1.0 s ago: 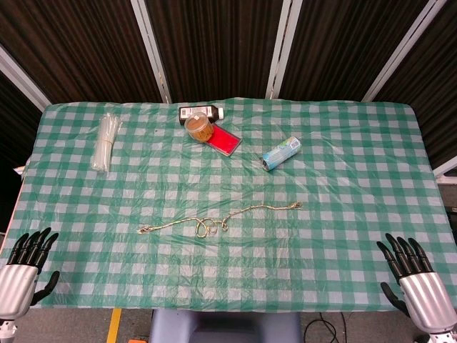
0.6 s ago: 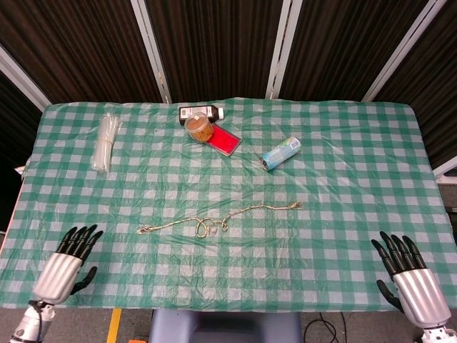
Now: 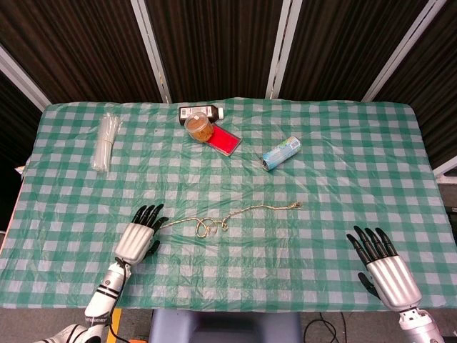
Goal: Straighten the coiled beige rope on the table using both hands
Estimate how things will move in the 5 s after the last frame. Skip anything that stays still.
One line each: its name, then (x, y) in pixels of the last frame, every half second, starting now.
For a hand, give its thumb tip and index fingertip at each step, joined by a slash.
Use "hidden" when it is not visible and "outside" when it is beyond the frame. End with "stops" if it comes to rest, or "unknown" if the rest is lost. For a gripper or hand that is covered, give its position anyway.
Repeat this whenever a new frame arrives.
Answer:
beige rope: (218, 221) (218, 221) (218, 222) (217, 222) (216, 222) (216, 222) (216, 222) (217, 221) (217, 216) (230, 211) (240, 212)
left hand: (158, 241)/(168, 219) (155, 231)/(159, 220) (153, 231)/(154, 225) (152, 232)/(152, 226) (150, 233)/(150, 227) (149, 233)/(150, 227) (150, 233)/(151, 226) (146, 231)/(147, 224) (128, 222)/(129, 217) (110, 218)/(111, 213) (110, 220)/(111, 215)
right hand: (359, 273)/(348, 234) (363, 272)/(351, 234) (363, 273)/(351, 234) (323, 249)/(305, 218) (290, 222)/(280, 204) (280, 208)/(275, 199) (282, 206)/(278, 198) (287, 205)/(284, 198) (310, 199)/(307, 192) (350, 199)/(347, 192) (369, 202)/(367, 195)

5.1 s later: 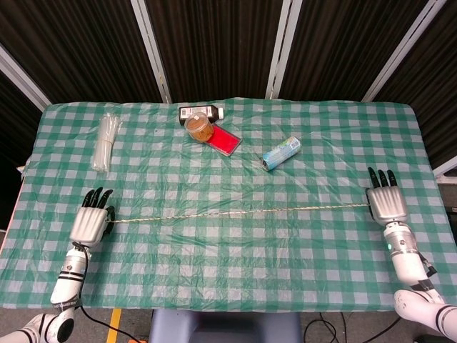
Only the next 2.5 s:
left hand: (111, 220)/(112, 215) (115, 221)/(116, 216) (117, 224)/(121, 213) (110, 227)/(117, 194) (90, 235)/(92, 199) (65, 272)/(66, 234)
right hand: (371, 203)/(368, 196) (365, 207)/(362, 200) (362, 207)/(358, 197) (370, 214)/(363, 184) (382, 233)/(377, 192) (401, 272)/(404, 229)

